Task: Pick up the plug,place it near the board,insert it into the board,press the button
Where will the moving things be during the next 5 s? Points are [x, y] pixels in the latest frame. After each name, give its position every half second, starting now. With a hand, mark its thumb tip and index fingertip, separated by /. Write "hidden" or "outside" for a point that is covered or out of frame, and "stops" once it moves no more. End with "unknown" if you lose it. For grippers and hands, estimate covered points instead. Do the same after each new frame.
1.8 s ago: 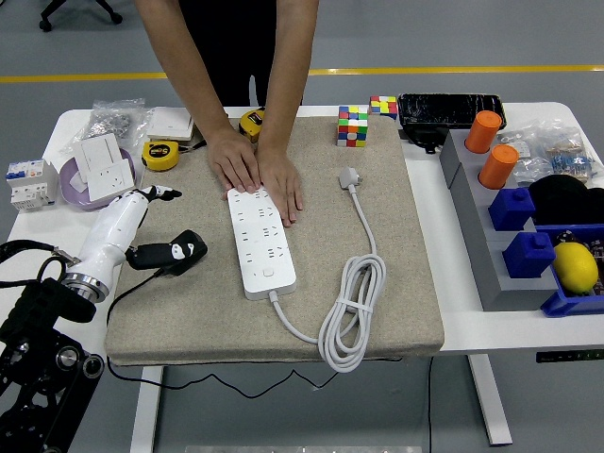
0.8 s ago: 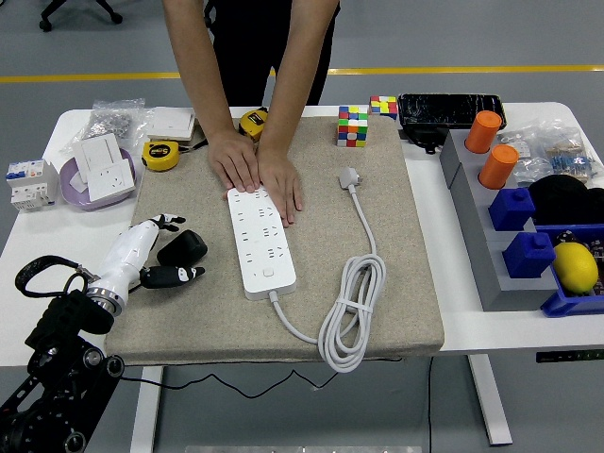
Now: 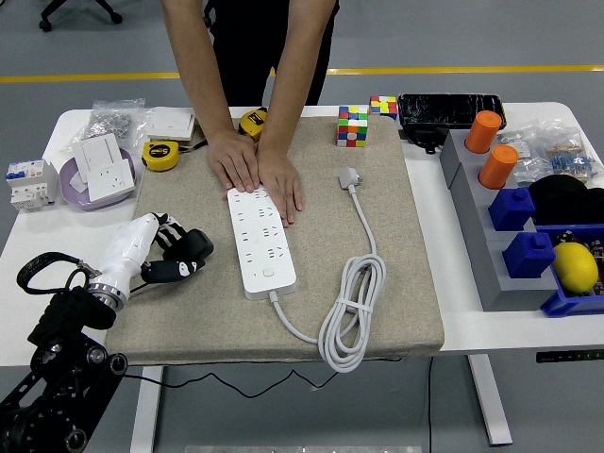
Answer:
black power adapter plug: [189, 249] [212, 243] [227, 238] stops
five-fingered robot hand: [203, 262]/[186, 235] [224, 258]/[213, 226] [236, 254]/[230, 219] [234, 252]/[228, 218] [233, 254]/[226, 219] [233, 255]/[227, 220] [231, 259]/[229, 218] [231, 259]/[235, 202] [253, 231]/[230, 166] [249, 219]/[232, 196] [251, 229]/[235, 214]

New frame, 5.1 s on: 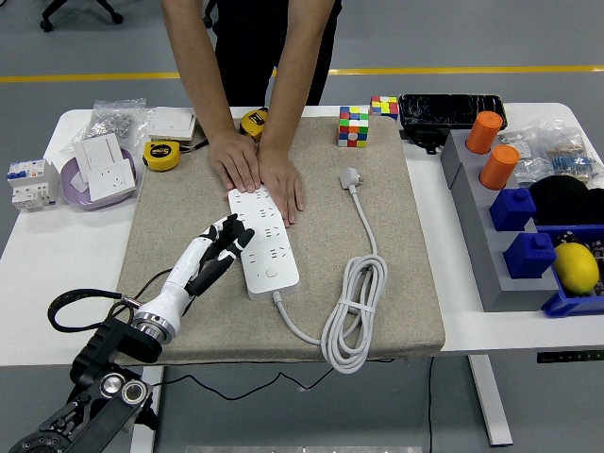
five-fingered robot hand: [252, 231]/[236, 216] [274, 245]/[254, 222] [284, 250]/[262, 218] [301, 267]/[279, 224] [290, 249]/[261, 200] [281, 274]/[253, 227] [302, 284]/[278, 235] [310, 284]/[286, 233] [329, 282]/[307, 225] [298, 311]/[294, 252] [272, 302]/[293, 263]

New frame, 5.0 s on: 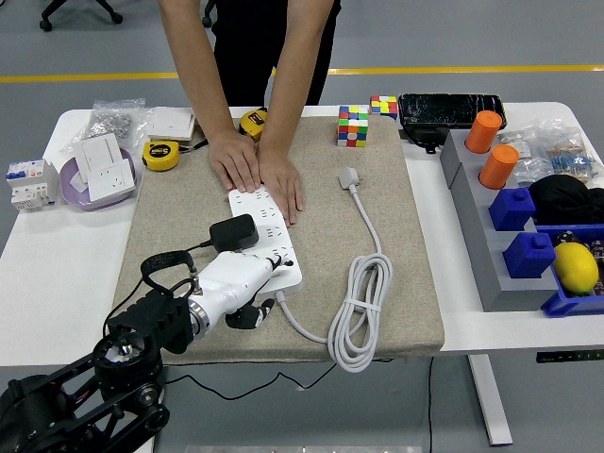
five-fingered robot hand: [272, 302]/[293, 263] [266, 304]/[285, 272] [263, 302]/[282, 273] [261, 298]/[278, 271] [259, 295]/[275, 270] [259, 295]/[276, 271] [260, 277]/[277, 251] [254, 231]/[244, 197] [245, 223]/[218, 173] [259, 273]/[251, 213] [262, 300]/[273, 262]

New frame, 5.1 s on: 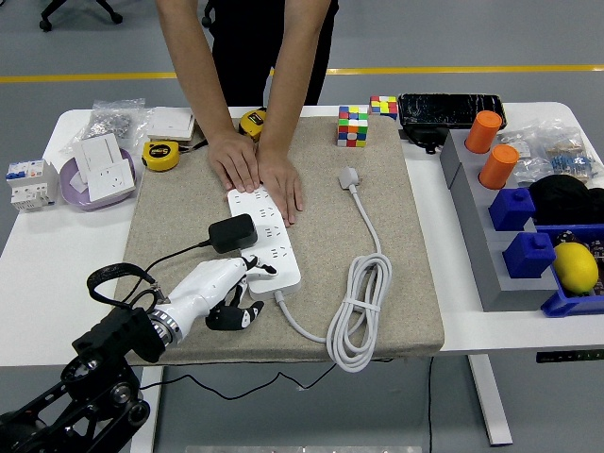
five-fingered robot hand: [261, 304]/[276, 272] [264, 305]/[277, 276] [264, 300]/[278, 269] [261, 301]/[275, 272] [261, 304]/[276, 274] [261, 260]/[273, 228] [266, 202]/[257, 173] [252, 179]/[219, 142] [254, 230]/[239, 183] [247, 249]/[234, 210] [245, 249]/[231, 215]

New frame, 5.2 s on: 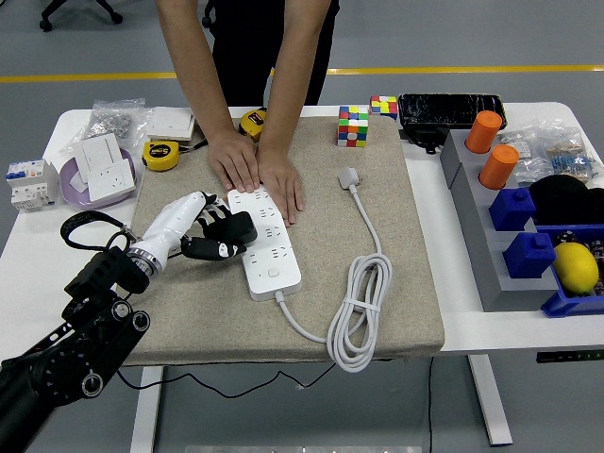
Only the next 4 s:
black power adapter plug: [231, 231] [212, 218] [190, 230] [191, 243] stops
five-fingered robot hand: [244, 248]/[230, 214] [228, 234]/[209, 201] [205, 245]/[184, 215] [217, 236]/[197, 213] [187, 174]/[175, 154] [131, 150]/[166, 148] [89, 157]/[146, 156] [90, 166]/[145, 167] [94, 164]/[149, 167]
human hand on the left: [253, 167]/[258, 186] [253, 167]/[258, 186] [253, 167]/[258, 186] [253, 167]/[258, 186] [253, 167]/[257, 186] [250, 154]/[253, 171] [240, 100]/[239, 113] outside outside
human hand on the right: [225, 198]/[287, 226] [225, 198]/[287, 226] [225, 198]/[287, 226] [225, 198]/[287, 226] [225, 198]/[287, 226] [228, 187]/[289, 216] [270, 115]/[318, 144] [394, 3]/[405, 8] outside

